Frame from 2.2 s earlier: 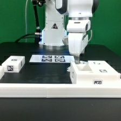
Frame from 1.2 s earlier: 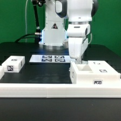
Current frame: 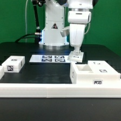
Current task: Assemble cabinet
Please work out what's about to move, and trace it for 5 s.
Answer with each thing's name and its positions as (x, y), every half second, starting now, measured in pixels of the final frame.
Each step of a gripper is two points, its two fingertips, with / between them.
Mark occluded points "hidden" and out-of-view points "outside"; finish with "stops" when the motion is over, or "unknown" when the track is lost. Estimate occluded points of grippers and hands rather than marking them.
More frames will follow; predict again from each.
white cabinet door: (76, 57) (76, 57) (78, 56) (79, 57) (80, 57) (80, 58) (80, 58) (81, 59) (80, 59) (80, 59) (79, 59)
gripper: (77, 54)/(77, 54) (77, 54)/(77, 53) (78, 54)/(78, 53) (80, 54)/(80, 54) (81, 54)/(81, 53) (81, 55)/(81, 54) (81, 56)/(81, 55) (81, 56)/(81, 56) (81, 56)/(81, 56) (81, 56)/(81, 55) (78, 57)/(78, 56)

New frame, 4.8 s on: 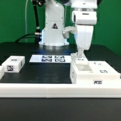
white cabinet door: (79, 59) (79, 59) (80, 60) (82, 62) (83, 64) (84, 66) (85, 66) stops
gripper: (80, 56)/(80, 55) (79, 57)/(79, 57) (79, 58)/(79, 57) (81, 60)/(81, 59) (81, 60)/(81, 60) (84, 63)/(83, 62) (85, 65)/(84, 64) (84, 64)/(84, 64) (86, 67)/(82, 62) (87, 67)/(82, 61) (86, 57)/(82, 52)

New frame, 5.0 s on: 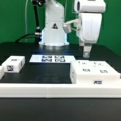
gripper: (86, 57)/(82, 52) (83, 57)/(80, 53) (81, 57)/(85, 53) (80, 57)/(87, 53) (80, 56)/(99, 53) (79, 56)/(103, 54) (80, 57)/(104, 54) (81, 56)/(104, 54) (80, 57)/(103, 55) (83, 57)/(106, 55) (73, 59)/(96, 58)

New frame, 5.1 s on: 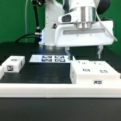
white cabinet door: (85, 67) (85, 67) (85, 67) (85, 67) (85, 67) (85, 67) (84, 66) (84, 65) (84, 63) (84, 62) (84, 60)
white cabinet body: (93, 73) (93, 73) (93, 73) (93, 73) (93, 73) (93, 73) (92, 72) (92, 71) (93, 69) (93, 67) (93, 64)
white cabinet door: (102, 68) (102, 68) (102, 68) (102, 68) (102, 68) (102, 68) (101, 67) (101, 65) (101, 64) (102, 62) (102, 60)
gripper: (72, 60)/(95, 59) (75, 65)/(97, 64) (75, 70)/(97, 68) (74, 71)/(96, 70) (75, 73)/(97, 72) (78, 73)/(94, 72) (83, 73)/(88, 73) (85, 72)/(86, 72) (87, 63)/(87, 63) (87, 62)/(87, 62) (88, 54)/(88, 54)

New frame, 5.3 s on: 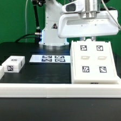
white cabinet door: (84, 59) (84, 59) (85, 59) (85, 59) (85, 59) (85, 59) (86, 62) (87, 65) (88, 67) stops
white cabinet body: (92, 63) (92, 63) (93, 62) (93, 62) (93, 62) (93, 61) (94, 62) (95, 64) stops
white cabinet door: (102, 59) (101, 59) (102, 59) (102, 59) (103, 60) (103, 59) (105, 63) (107, 66) (109, 68) stops
gripper: (88, 50)/(88, 50) (88, 51)/(88, 51) (89, 44)/(89, 44) (90, 44)/(90, 44) (90, 42)/(91, 42) (90, 40)/(90, 40) (92, 38)/(93, 38) (90, 37)/(91, 37) (92, 35)/(92, 35) (85, 36)/(98, 35) (79, 37)/(104, 35)

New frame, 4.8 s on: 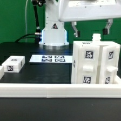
gripper: (81, 36)/(103, 35) (74, 39)/(99, 37) (66, 42)/(90, 40) (49, 43)/(73, 42) (26, 46)/(50, 46) (10, 47)/(34, 47) (3, 51)/(25, 52) (2, 53)/(24, 54) (2, 56)/(24, 56) (1, 61)/(23, 61) (4, 61)/(22, 62)

